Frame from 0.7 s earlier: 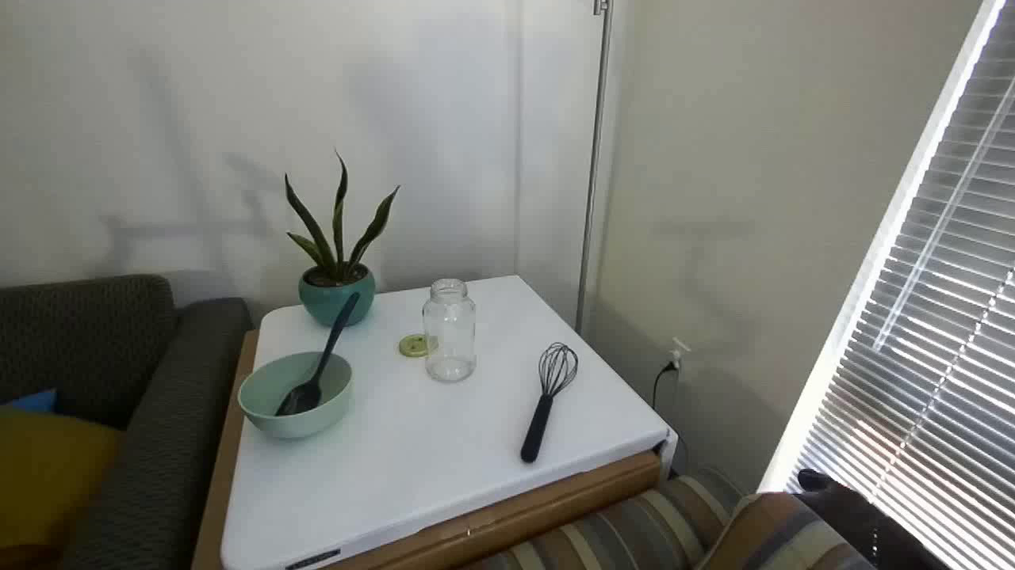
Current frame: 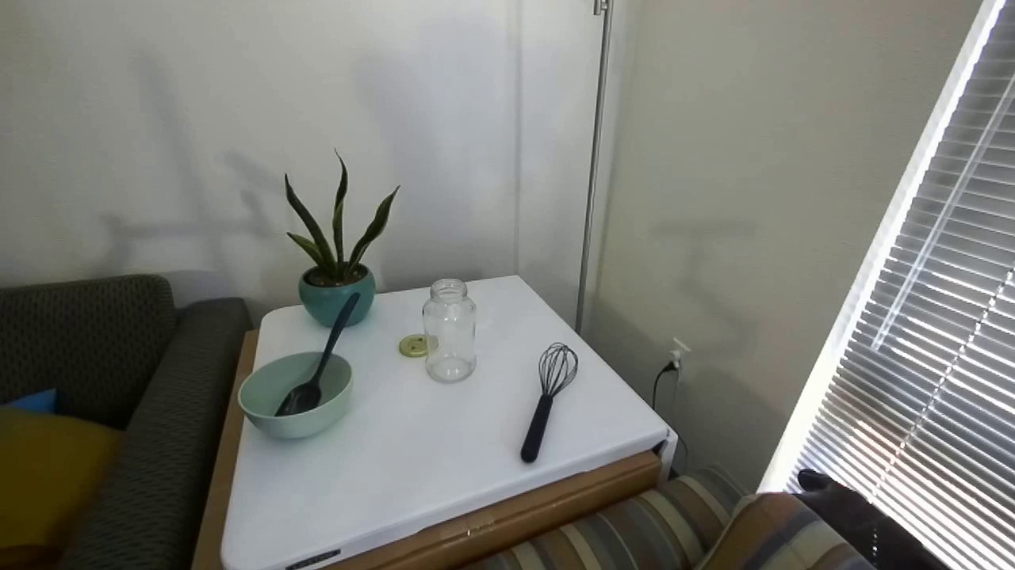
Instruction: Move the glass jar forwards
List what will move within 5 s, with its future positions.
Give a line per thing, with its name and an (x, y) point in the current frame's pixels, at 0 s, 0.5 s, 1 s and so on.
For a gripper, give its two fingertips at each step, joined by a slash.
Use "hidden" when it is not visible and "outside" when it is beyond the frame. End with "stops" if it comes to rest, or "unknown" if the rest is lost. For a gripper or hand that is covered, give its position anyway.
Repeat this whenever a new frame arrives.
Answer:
gripper: outside (118, 144)/(91, 92) (327, 165)/(284, 130) (382, 170)/(339, 139) (395, 195)/(350, 162) (469, 246)/(419, 223) (468, 250)/(415, 245) (463, 250)/(412, 248) (469, 262)/(420, 253) (458, 269)/(410, 259) (455, 290)/(408, 280)

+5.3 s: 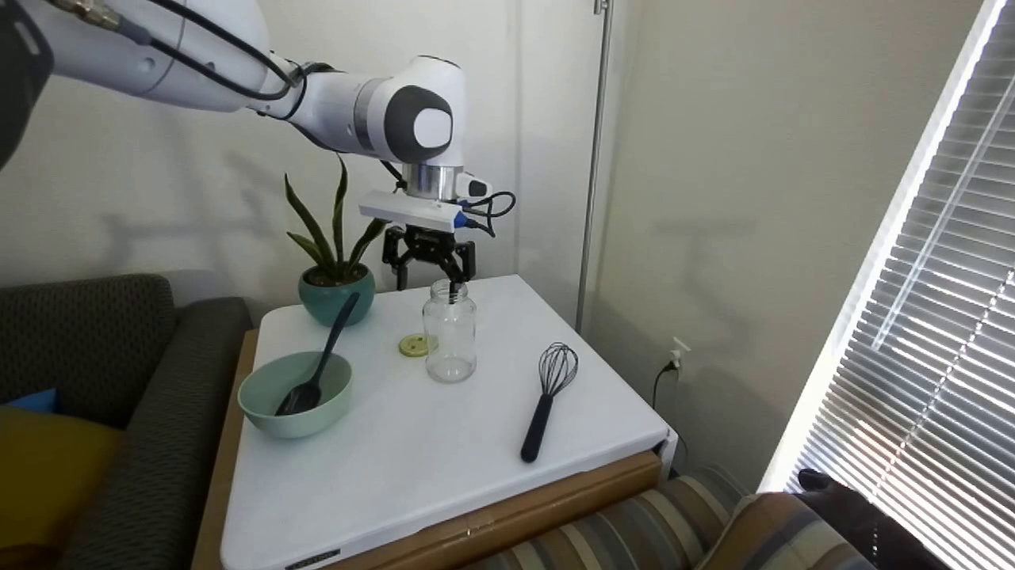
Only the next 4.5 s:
clear glass jar: (449, 331) (446, 333) (463, 339) (500, 352) (507, 361) (502, 359) stops
gripper: (452, 300)/(405, 290) (441, 309)/(411, 303) (441, 306)/(435, 305) (479, 317)/(473, 316) (497, 322)/(492, 319) (495, 318)/(490, 315) (487, 326)/(483, 323) (493, 328)/(482, 319) (508, 300)/(478, 279) (512, 213)/(474, 193)

